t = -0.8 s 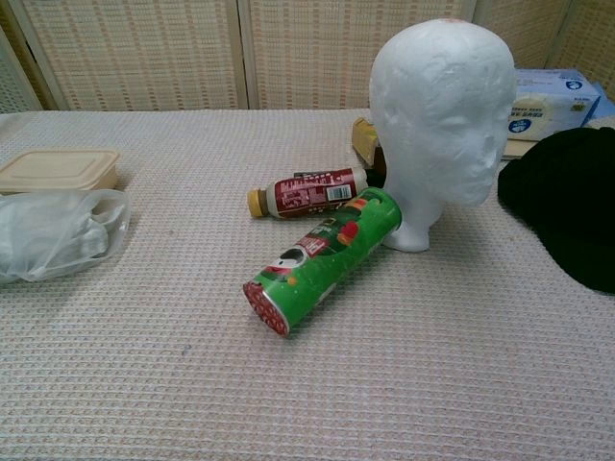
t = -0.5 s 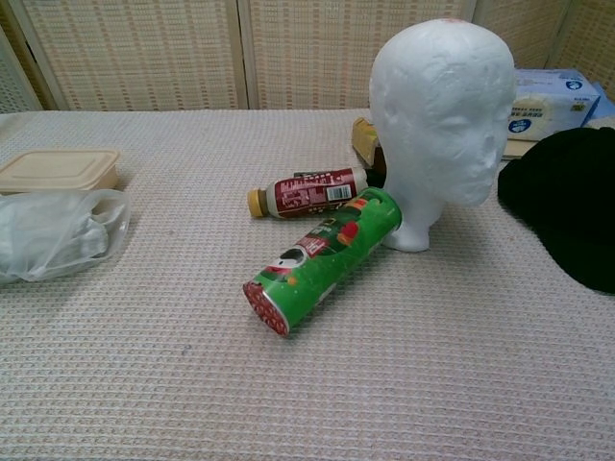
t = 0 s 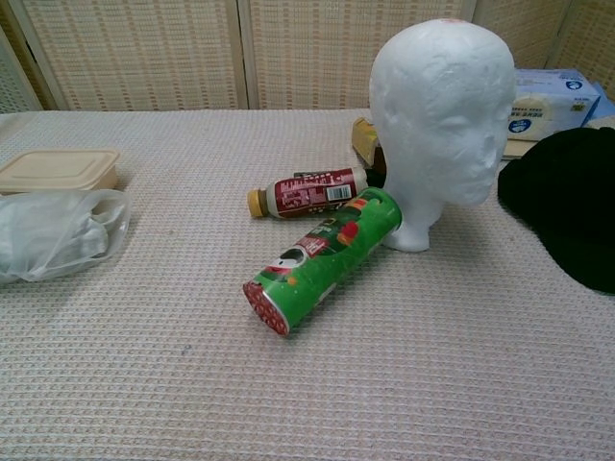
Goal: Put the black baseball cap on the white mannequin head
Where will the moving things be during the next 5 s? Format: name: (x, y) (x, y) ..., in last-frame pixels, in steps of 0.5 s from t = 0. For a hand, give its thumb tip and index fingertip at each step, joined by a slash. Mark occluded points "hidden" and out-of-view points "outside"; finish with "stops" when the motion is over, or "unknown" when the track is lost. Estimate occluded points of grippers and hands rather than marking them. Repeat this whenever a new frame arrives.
black baseball cap: (581, 199) (581, 199) (581, 199) (581, 199) (581, 199) (581, 193) (581, 173) (582, 151) (584, 146) (586, 133) (590, 112)

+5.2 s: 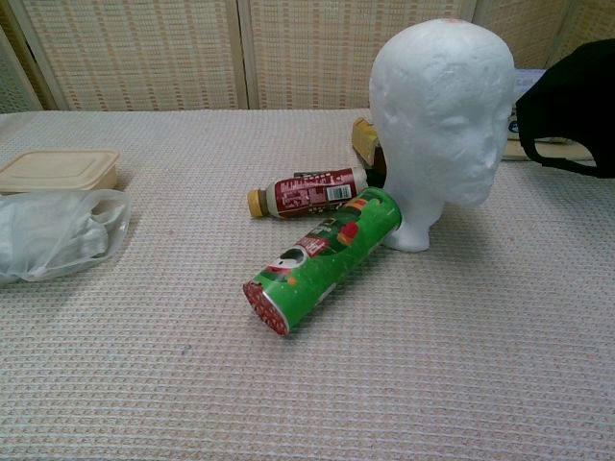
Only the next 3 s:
black baseball cap: (592, 102) (560, 40) (481, 12) (462, 28) (462, 65) stops
black robot hand: outside outside outside (556, 42)/(525, 5) (573, 108)/(500, 12) outside outside

